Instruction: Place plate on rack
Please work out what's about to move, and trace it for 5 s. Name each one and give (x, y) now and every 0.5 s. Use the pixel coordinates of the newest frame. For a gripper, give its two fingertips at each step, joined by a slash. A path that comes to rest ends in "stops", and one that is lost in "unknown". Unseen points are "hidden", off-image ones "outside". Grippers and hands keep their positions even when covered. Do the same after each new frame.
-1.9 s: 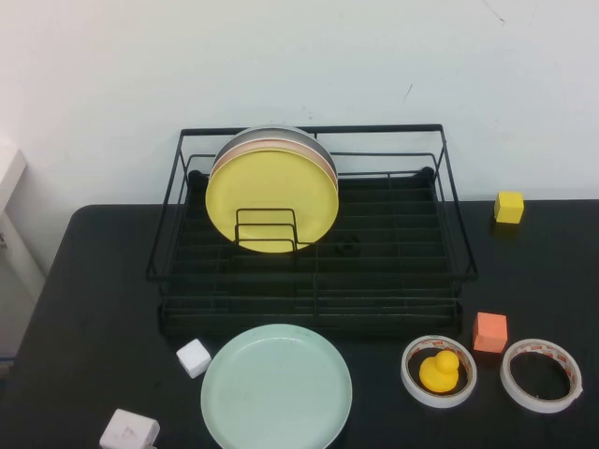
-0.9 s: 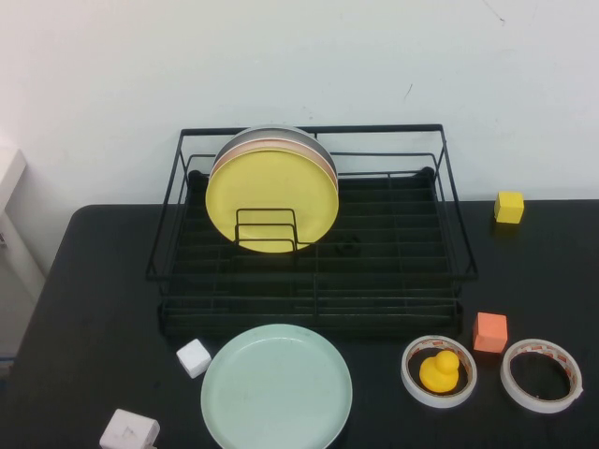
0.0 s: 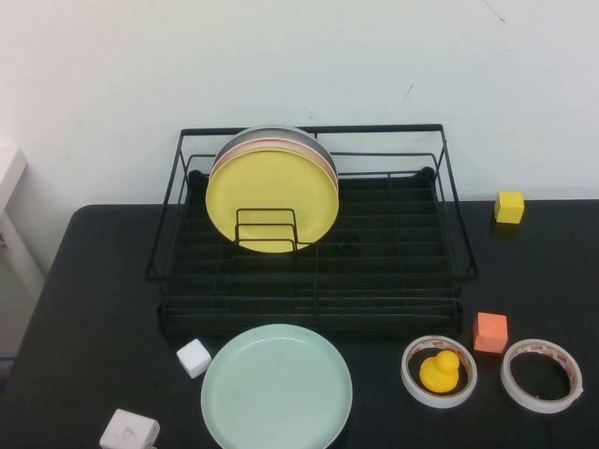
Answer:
robot's left gripper: outside outside outside outside outside outside outside outside outside (5, 398)/(5, 398) outside
robot's right gripper: outside outside outside outside outside outside (509, 379)/(509, 379) (343, 381)/(343, 381) (325, 400)/(328, 400) (334, 416)/(338, 410) (419, 368)/(425, 363)

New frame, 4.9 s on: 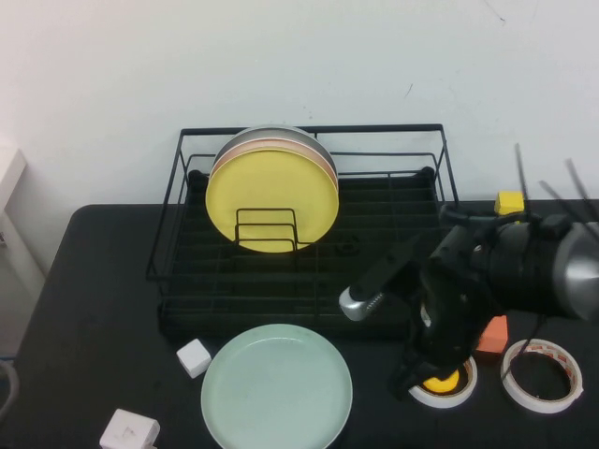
mint green plate: (276, 389) (276, 389) (276, 389) (276, 389) (275, 422) (258, 429) (217, 402) (186, 384) (175, 384) (179, 391) (164, 362)
robot's left gripper: outside outside outside outside outside (69, 446)/(70, 446) (66, 446)/(114, 426) (74, 439)/(94, 430) (82, 434)/(84, 433) stops
robot's right gripper: (429, 370)/(435, 364) (357, 378)/(384, 371) (351, 417)/(381, 411) (327, 405)/(355, 403) (337, 417)/(347, 416) (333, 412)/(334, 411) (306, 345)/(307, 344) (259, 318)/(260, 317) (245, 321)/(260, 304) (224, 299)/(254, 273) (240, 243)/(260, 220)

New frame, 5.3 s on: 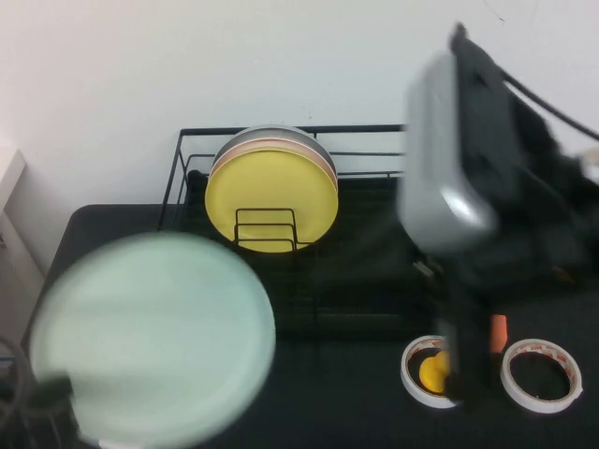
mint green plate: (153, 340) (78, 145) (188, 90) (273, 123) (280, 169) (284, 177) (276, 161) (268, 182) (260, 203) (255, 216) (255, 216)
robot's left gripper: (57, 378)/(58, 378) outside (97, 23)/(98, 23) (203, 71)/(203, 71) (225, 126)/(225, 127) (230, 128)/(230, 128) (227, 111)/(227, 112) (239, 137)/(239, 137) (230, 156)/(244, 172) (203, 161)/(237, 184) (173, 178)/(206, 186)
robot's right gripper: (327, 272)/(327, 270) outside outside outside outside outside outside outside outside outside outside

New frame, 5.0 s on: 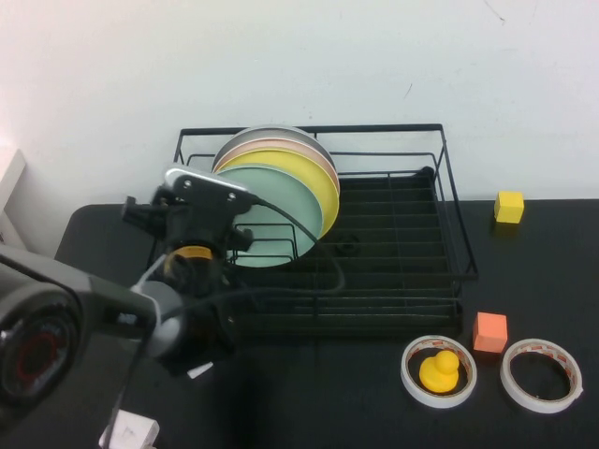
mint green plate: (255, 216) (255, 216) (255, 216) (255, 216) (263, 216) (272, 216) stops
robot's left gripper: (173, 178)/(206, 186) (190, 119)/(192, 119) (130, 146)/(130, 146) (171, 153)/(171, 153) (194, 181)/(194, 181) (183, 157)/(183, 157) (144, 82)/(144, 82) (39, 78)/(40, 78) outside outside outside

